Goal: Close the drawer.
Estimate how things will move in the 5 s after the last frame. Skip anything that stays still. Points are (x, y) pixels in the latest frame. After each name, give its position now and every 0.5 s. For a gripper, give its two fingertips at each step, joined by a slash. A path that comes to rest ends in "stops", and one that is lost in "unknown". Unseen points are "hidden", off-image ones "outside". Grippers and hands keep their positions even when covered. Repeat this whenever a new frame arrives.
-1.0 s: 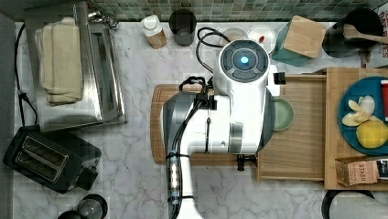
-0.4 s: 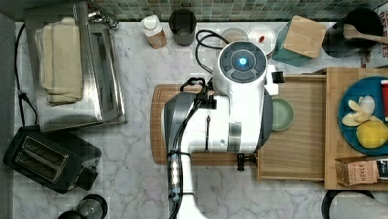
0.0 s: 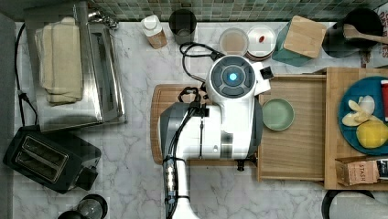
wooden drawer with black handle: (289, 126) (289, 126) (289, 126) (289, 126) (289, 126) (289, 126) (302, 126) (328, 126) (352, 126) stops
small green bowl: (278, 114) (278, 114) (278, 114) (278, 114) (278, 114) (278, 114) (291, 114) (317, 115) hidden hidden hidden
gripper: (228, 99)/(223, 97) (223, 110)/(218, 109) (215, 112)/(210, 112) (219, 111)/(215, 111) (222, 121)/(218, 121) (228, 118)/(223, 118) (248, 120)/(244, 121) (274, 123)/(270, 124) (303, 121)/(298, 121) stops

